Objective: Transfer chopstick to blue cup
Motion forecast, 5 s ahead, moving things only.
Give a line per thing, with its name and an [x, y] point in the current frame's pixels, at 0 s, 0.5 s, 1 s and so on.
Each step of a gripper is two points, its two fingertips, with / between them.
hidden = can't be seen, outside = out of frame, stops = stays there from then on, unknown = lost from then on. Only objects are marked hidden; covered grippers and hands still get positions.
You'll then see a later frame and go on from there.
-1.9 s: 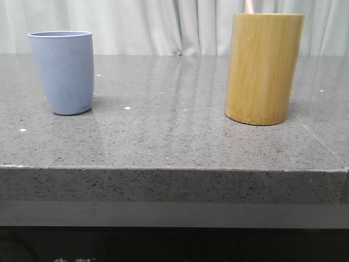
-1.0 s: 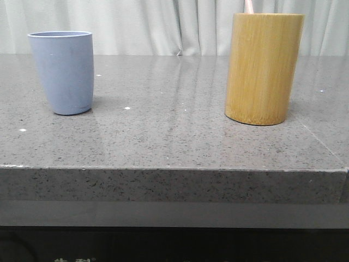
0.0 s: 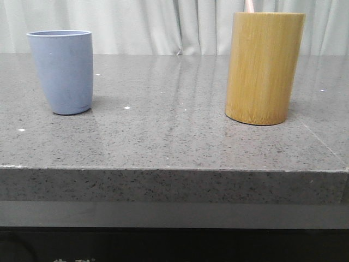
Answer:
blue plastic cup: [64, 72] [64, 72] [64, 72] [64, 72] [64, 72] [64, 72] [71, 63] [117, 50] [168, 79] [171, 79] [172, 79]
black gripper: outside outside outside outside [66, 30]/[120, 37] [75, 49]/[110, 55] [90, 60]/[106, 62] [132, 46]/[147, 45] [182, 73]/[197, 74] outside outside

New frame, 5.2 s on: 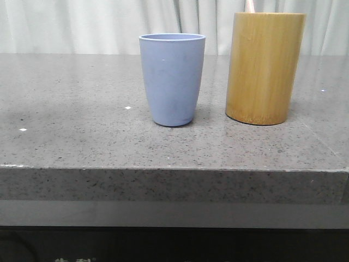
pink chopstick: [255, 38] [255, 38] [255, 38] [253, 26] [241, 12] [215, 8] [189, 3] [168, 26] [156, 37] stops

